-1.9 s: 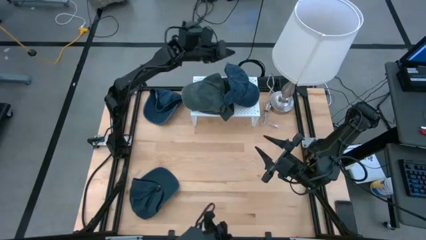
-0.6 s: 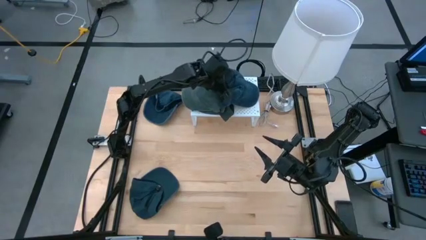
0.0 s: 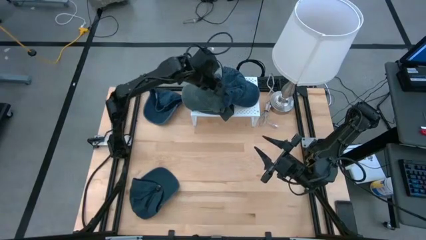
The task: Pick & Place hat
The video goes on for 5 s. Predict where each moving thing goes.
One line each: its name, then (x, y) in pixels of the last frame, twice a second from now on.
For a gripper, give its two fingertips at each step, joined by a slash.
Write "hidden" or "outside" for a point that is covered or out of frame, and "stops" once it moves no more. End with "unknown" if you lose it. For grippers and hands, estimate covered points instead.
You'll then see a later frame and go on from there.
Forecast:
blue baseball cap: (161, 106) (161, 106) (161, 106) (161, 106) (161, 106) (161, 106) (160, 107) (161, 107) (153, 94) (139, 73) (124, 51)
robot's left gripper: (219, 85)/(222, 87) (190, 95)/(193, 98) (171, 106)/(174, 109) (151, 121)/(160, 131) (158, 120)/(168, 130) (160, 115)/(170, 123) (159, 114)/(166, 120) (163, 119)/(164, 119) (161, 108)/(162, 108) (150, 83)/(151, 83) (136, 75)/(136, 75)
robot's right gripper: (255, 147)/(262, 137) (255, 147)/(262, 137) (255, 146)/(262, 137) (255, 146)/(262, 136) (253, 140)/(261, 131) (252, 133)/(260, 125) (252, 131)/(260, 123) (252, 131)/(260, 123) (252, 131)/(260, 123) (247, 137)/(254, 127) (239, 139)/(240, 132)

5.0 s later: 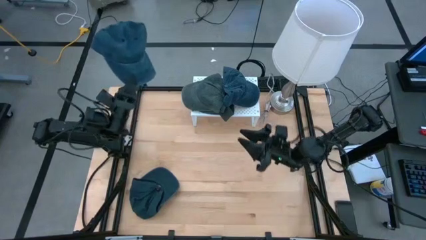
blue baseball cap: (124, 51) (153, 47) (199, 52) (246, 68) (251, 75) (253, 84) (251, 114) (250, 155) (246, 167) stops
robot's left gripper: (136, 75)/(136, 75) (159, 76)/(159, 76) (200, 85)/(200, 86) (236, 104)/(236, 105) (241, 111)/(241, 111) (247, 129)/(244, 137) (228, 141)/(224, 150) (197, 138)/(194, 145) (212, 142)/(209, 149) (228, 162)/(223, 169) (225, 166)/(224, 168)
robot's right gripper: (239, 139)/(240, 132) (240, 121)/(239, 117) (245, 119)/(240, 115) (258, 110)/(249, 106) (258, 113)/(255, 111) (266, 120)/(266, 120) (271, 141)/(271, 141) (279, 174)/(279, 174) (275, 183)/(275, 183) stops

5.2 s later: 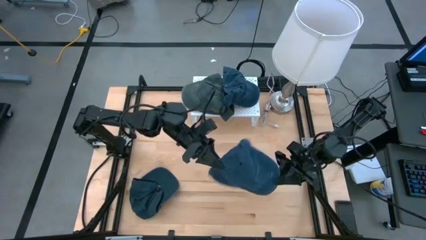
blue baseball cap: (246, 169) (214, 176) (215, 126) (217, 77) (222, 72) (248, 67) (246, 75) (242, 79) (242, 83) stops
robot's left gripper: (224, 167)/(224, 168) (221, 167)/(220, 167) (225, 101)/(224, 101) (215, 58)/(215, 58) (224, 53)/(224, 52) (246, 47)/(246, 46) (251, 55)/(251, 54) (254, 66)/(254, 65) (245, 74)/(246, 73) (231, 82)/(232, 81) (225, 79)/(229, 79)
robot's right gripper: (274, 183)/(271, 181) (278, 194)/(275, 190) (279, 193)/(275, 189) (278, 191)/(274, 187) stops

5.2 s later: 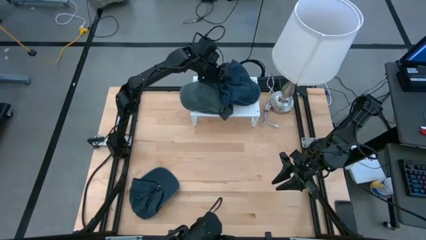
dark teal baseball cap: (153, 192) (153, 192) (153, 192) (153, 192) (153, 192) (153, 192) (153, 192) (153, 192) (154, 194) (164, 183) (183, 153)
robot's left gripper: (224, 80)/(230, 79) (216, 73)/(224, 72) (191, 90)/(198, 93) (168, 102)/(173, 109) (157, 130)/(161, 139) (148, 151)/(152, 161) (146, 164)/(151, 173) (145, 172)/(150, 180) (150, 179)/(151, 181) (159, 174)/(159, 174) (169, 146)/(169, 146)
robot's right gripper: (276, 189)/(273, 184) (275, 188)/(272, 183) (275, 187)/(272, 183) (275, 187)/(272, 183) (274, 186)/(271, 181) (273, 185)/(270, 180) (273, 185)/(270, 180) (273, 185)/(270, 180) (271, 181)/(269, 176) (260, 171)/(259, 162) (248, 157)/(253, 142)

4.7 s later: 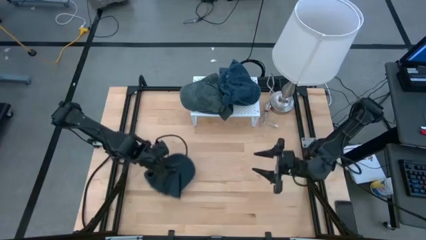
dark teal baseball cap: (171, 175) (192, 139) (204, 129) (217, 119) (223, 117) (234, 137) (233, 147) (229, 146) stops
robot's left gripper: (163, 165)/(163, 166) (175, 134)/(175, 134) (200, 113)/(200, 113) (216, 118)/(216, 119) (209, 121)/(211, 128) (198, 132)/(201, 143) (195, 124)/(196, 131) (201, 117)/(202, 121) (205, 117)/(208, 119) (215, 122)/(215, 123) (212, 123)/(212, 124)
robot's right gripper: (253, 168)/(254, 155) (249, 144)/(256, 129) (242, 130)/(250, 114) (236, 122)/(241, 112) (245, 120)/(245, 120) (257, 144)/(257, 144) (251, 172)/(251, 172) (244, 170)/(244, 170) (245, 171)/(245, 171) stops

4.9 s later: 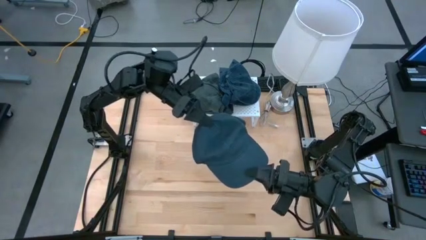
dark teal baseball cap: (228, 149) (220, 129) (200, 85) (220, 65) (238, 62) (245, 72) (243, 77) (242, 81) stops
robot's left gripper: (212, 124)/(212, 124) (210, 109)/(209, 110) (202, 71)/(202, 73) (215, 34)/(215, 35) (241, 40)/(242, 41) (251, 51)/(251, 52) (245, 69)/(246, 69) (236, 76)/(237, 76) (228, 82)/(229, 83) (230, 81)/(234, 83) (223, 74)/(227, 75)
robot's right gripper: (245, 172)/(245, 171) (254, 170)/(257, 161) (254, 171)/(257, 161) (254, 171)/(257, 162) (254, 171)/(257, 162) (254, 170)/(258, 162) (255, 170)/(258, 162) (254, 170)/(258, 161) (251, 168)/(255, 159) stops

